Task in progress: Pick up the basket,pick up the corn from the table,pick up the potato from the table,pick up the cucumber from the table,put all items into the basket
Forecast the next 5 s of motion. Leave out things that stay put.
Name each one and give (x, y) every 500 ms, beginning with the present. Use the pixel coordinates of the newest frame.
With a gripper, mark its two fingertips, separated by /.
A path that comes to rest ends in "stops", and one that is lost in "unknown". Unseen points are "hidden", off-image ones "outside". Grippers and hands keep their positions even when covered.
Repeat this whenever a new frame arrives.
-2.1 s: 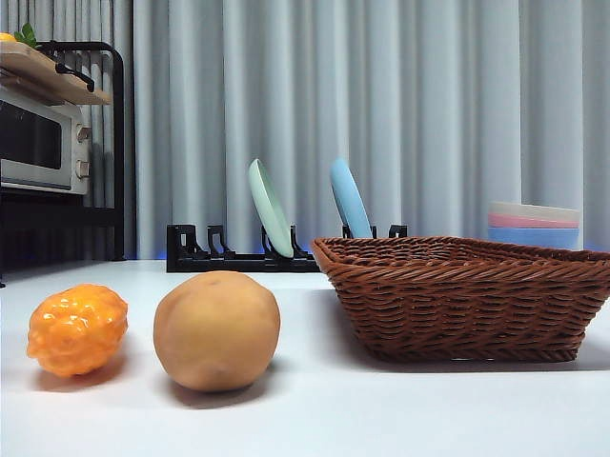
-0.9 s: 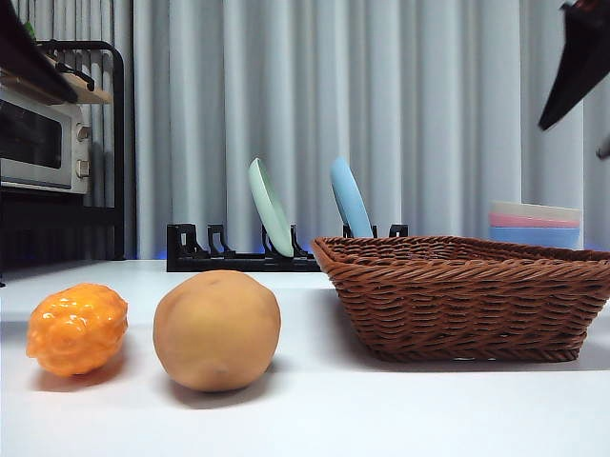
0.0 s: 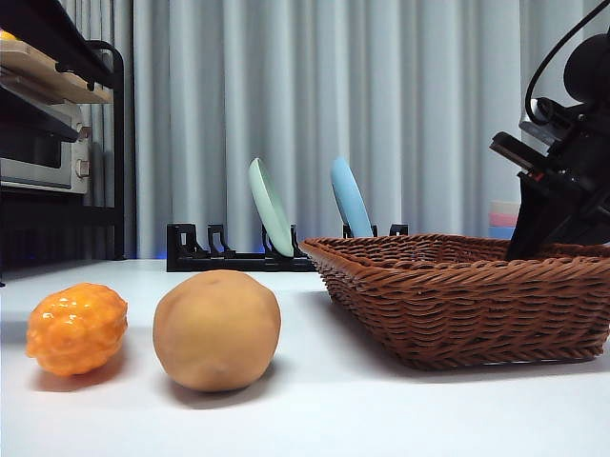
brown wicker basket: (467, 300) (471, 165) (483, 74) (495, 80) (430, 122) (339, 179) (348, 180) (372, 180) (373, 183) (376, 187) (376, 188)
orange-yellow toy corn: (78, 329) (78, 329) (78, 329) (78, 329) (78, 329) (78, 329) (78, 329) (78, 329) (78, 329) (78, 329) (119, 103)
green cucumber: hidden hidden hidden hidden (264, 195) (305, 104) hidden hidden hidden hidden hidden
left gripper: (77, 137)/(116, 83) (147, 167)/(197, 133) (204, 288)/(267, 283) (222, 287)/(272, 285) (254, 191)/(293, 191) (288, 107)/(338, 101) (265, 150)/(355, 125) outside (20, 119)/(102, 126) (55, 328)/(150, 325) (25, 110)/(213, 98)
right gripper: (504, 267)/(519, 270) (504, 127)/(519, 131) (529, 32)/(542, 39) (543, 37)/(556, 44) (476, 80)/(490, 86) (382, 136)/(397, 140) (389, 138)/(405, 142) (409, 144)/(424, 147) (409, 147)/(424, 150) stops

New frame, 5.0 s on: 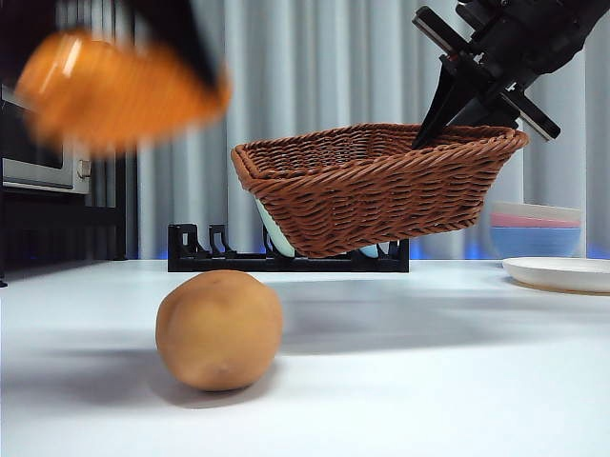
brown wicker basket: (376, 189) (359, 189) (364, 193) (391, 183) (406, 176) (408, 174) (400, 174) (387, 174) (301, 162) (314, 187) (285, 277)
orange-yellow toy corn: (121, 92) (251, 67) (277, 158) (314, 175) (331, 168) (333, 166) (325, 166) (312, 166) (229, 152) (238, 181) (232, 264)
tan potato: (217, 330) (217, 330) (217, 330) (217, 330) (217, 330) (217, 330) hidden hidden (269, 88) (287, 154) (296, 254)
left gripper: (24, 100)/(215, 88) (233, 71)/(301, 63) (260, 144)/(332, 129) outside (124, 177)/(268, 148) (153, 271)/(291, 249) outside outside (240, 105)/(312, 94) (247, 80)/(331, 50) outside
right gripper: (412, 150)/(427, 153) (396, 148)/(411, 151) (401, 150)/(416, 153) (427, 145)/(443, 148) (442, 138)/(458, 141) (444, 136)/(459, 139) (437, 135)/(453, 138) (426, 134)/(441, 137) (353, 112)/(369, 116) (361, 135)/(377, 138) (363, 234)/(378, 238)

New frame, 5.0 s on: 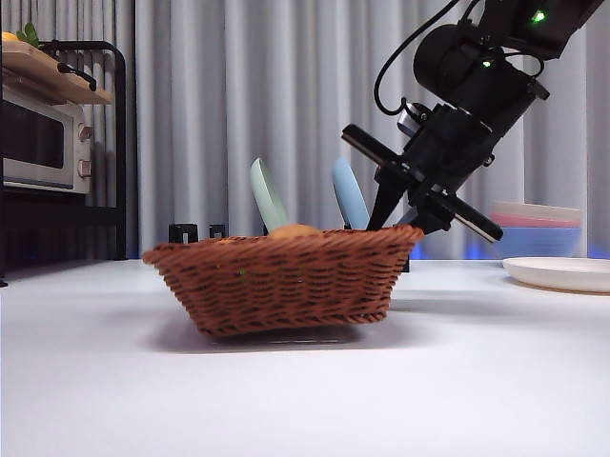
brown wicker basket: (284, 281) (294, 290) stops
right gripper: (363, 238)/(378, 242) (382, 211)/(452, 246) (420, 67)/(469, 92) outside outside outside outside outside outside outside outside

